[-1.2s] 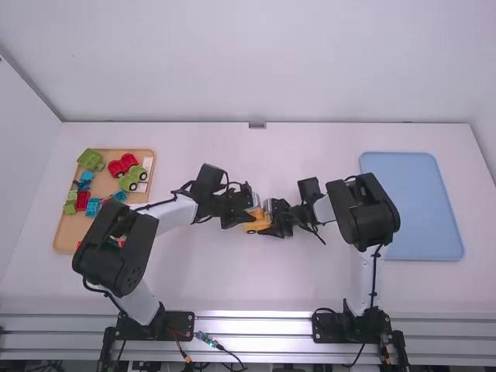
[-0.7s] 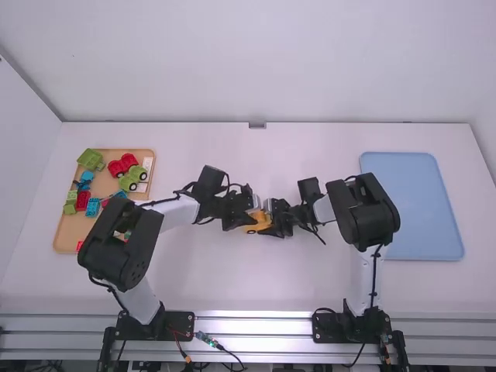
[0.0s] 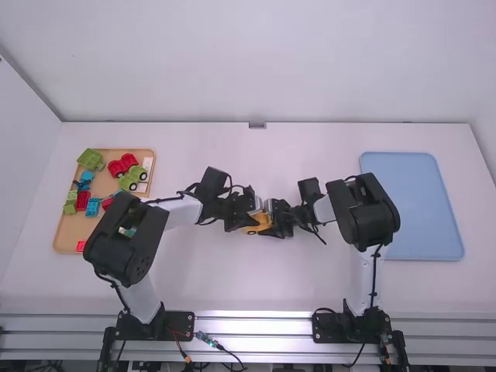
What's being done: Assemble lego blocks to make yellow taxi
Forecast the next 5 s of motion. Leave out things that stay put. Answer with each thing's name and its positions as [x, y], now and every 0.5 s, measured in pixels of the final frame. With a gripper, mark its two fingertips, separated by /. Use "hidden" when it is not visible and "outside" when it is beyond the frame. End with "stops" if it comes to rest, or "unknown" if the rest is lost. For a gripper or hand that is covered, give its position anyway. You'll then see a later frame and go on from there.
yellow lego taxi: [257, 223] [258, 223] [258, 223] [257, 222] [257, 222] [256, 223] [254, 221] [298, 212] [353, 202] [408, 191] [400, 213]
robot's left gripper: [258, 216]/[258, 222] [259, 216]/[260, 223] [259, 216]/[260, 223] [240, 191]/[248, 220] [209, 185]/[225, 212] [205, 187]/[224, 211] [205, 187]/[224, 211] [209, 184]/[228, 209] [196, 185]/[220, 202] [195, 180]/[220, 195] [199, 183]/[223, 197]
robot's right gripper: [258, 231]/[258, 215] [259, 231]/[258, 215] [259, 231]/[258, 215] [259, 231]/[258, 214] [256, 235]/[254, 210] [252, 236]/[250, 213] [249, 230]/[249, 214] [267, 202]/[272, 188] [363, 165]/[380, 161] [402, 189]/[420, 192] [386, 194]/[416, 198]

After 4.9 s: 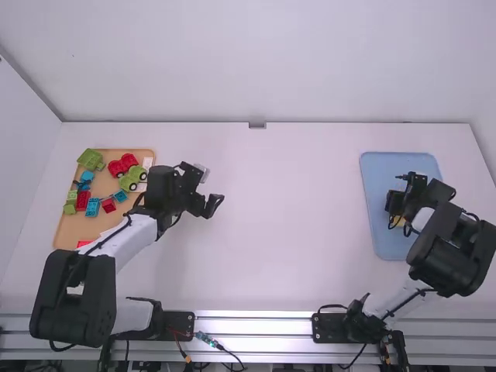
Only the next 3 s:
robot's left gripper: [199, 183]/[223, 197] [193, 180]/[219, 190] [179, 149]/[209, 157] [160, 165]/[187, 167] [162, 201]/[180, 202] [167, 232]/[173, 232] [168, 227]/[168, 227]
robot's right gripper: [390, 195]/[413, 198] [384, 185]/[416, 189] [375, 155]/[410, 155] [354, 168]/[383, 168] [339, 200]/[357, 200] [343, 231]/[348, 231] [348, 226]/[348, 226]

